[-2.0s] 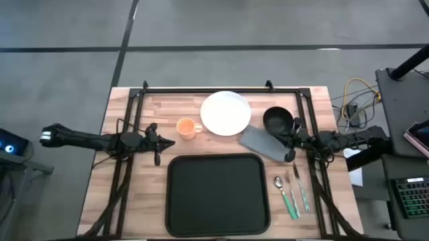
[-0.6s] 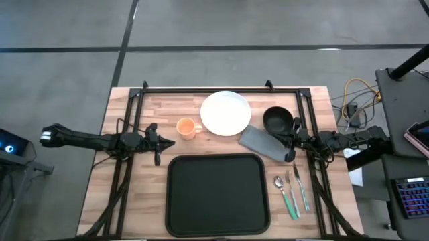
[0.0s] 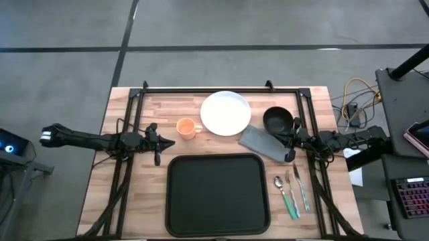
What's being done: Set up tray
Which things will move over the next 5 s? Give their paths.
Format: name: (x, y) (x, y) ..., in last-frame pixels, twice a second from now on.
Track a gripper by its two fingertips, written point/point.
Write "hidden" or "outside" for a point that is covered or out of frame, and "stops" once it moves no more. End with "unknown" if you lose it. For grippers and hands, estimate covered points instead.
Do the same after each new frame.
robot's left gripper: (175, 143)/(175, 143) (175, 143)/(175, 143) (175, 142)/(175, 142) (176, 139)/(176, 139) (168, 115)/(167, 119) (186, 107)/(190, 113) (198, 110)/(203, 117) (192, 115)/(196, 123) (188, 128)/(190, 136) (188, 131)/(190, 139) (186, 127)/(188, 135)
robot's right gripper: (272, 134)/(272, 134) (272, 134)/(272, 134) (273, 133)/(273, 133) (273, 130)/(273, 130) stops

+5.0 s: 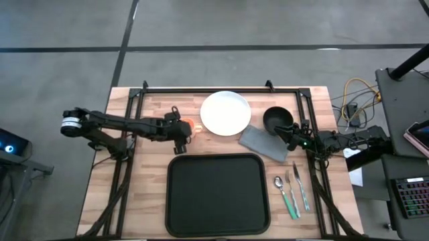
orange mug: (188, 129) (188, 129) (186, 129) (185, 129) (190, 128) (196, 127) (197, 136) (194, 149) (188, 160) (183, 166) (184, 170)
robot's left gripper: (186, 127)/(188, 135) (187, 129)/(188, 137) (187, 130)/(189, 137) (188, 133)/(188, 134) (192, 126)/(193, 127) (198, 126)/(198, 126) (199, 145)/(199, 145) (194, 157)/(194, 157) (188, 168)/(188, 168) (185, 175)/(185, 175) (185, 176)/(185, 176)

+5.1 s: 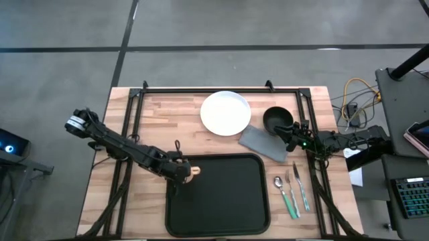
robot's left gripper: (186, 180)/(186, 180) (186, 179)/(186, 179) (185, 178)/(185, 178) (185, 177)/(185, 178) (186, 172)/(186, 183) (196, 166)/(195, 179) (209, 148)/(211, 160) (217, 130)/(219, 142) (229, 125)/(231, 137) (228, 130)/(228, 141) (222, 127)/(221, 137)

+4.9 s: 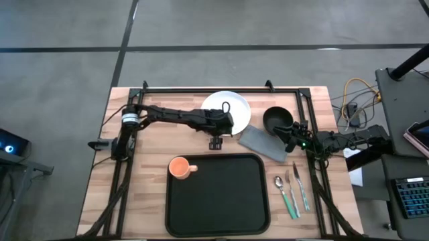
white plate: (225, 113) (225, 113) (225, 113) (225, 113) (225, 112) (225, 107) (228, 109) (231, 115) (233, 127) (234, 141) (235, 155)
robot's left gripper: (223, 127)/(223, 137) (220, 129)/(219, 139) (219, 128)/(219, 134) (218, 131)/(218, 134) (219, 130)/(219, 130) (222, 126)/(222, 126) (224, 125)/(224, 125) (228, 132)/(228, 132) (232, 145)/(232, 145) (232, 161)/(232, 161) (231, 174)/(231, 174)

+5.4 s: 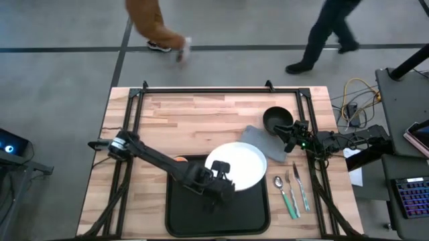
white plate: (236, 167) (235, 182) (230, 190) (224, 192) (218, 195) (216, 197) (214, 197) stops
robot's left gripper: (228, 188)/(228, 188) (223, 205)/(223, 205) (217, 215)/(217, 215) (210, 219)/(210, 219) (203, 219)/(203, 219) (200, 224)/(200, 224) (198, 222)/(196, 226) (201, 219)/(197, 228) (212, 192)/(211, 201) (215, 148)/(218, 157) (195, 120)/(198, 127)

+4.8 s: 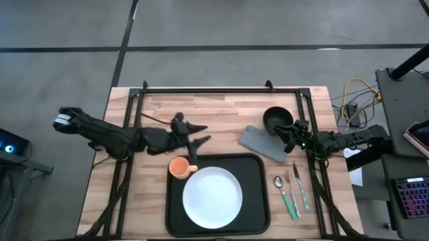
robot's left gripper: (205, 125)/(208, 132) (182, 121)/(184, 127) (169, 127)/(169, 131) (168, 128)/(169, 132) (170, 133)/(170, 133) stops
robot's right gripper: (273, 128)/(274, 126) (273, 128)/(274, 126) (275, 125)/(276, 124) (275, 124)/(278, 120) (274, 123)/(279, 115) (269, 127)/(275, 120) (264, 123)/(271, 117) (257, 113)/(265, 109) (259, 118)/(268, 114) (259, 121)/(268, 117) (258, 123)/(267, 120)

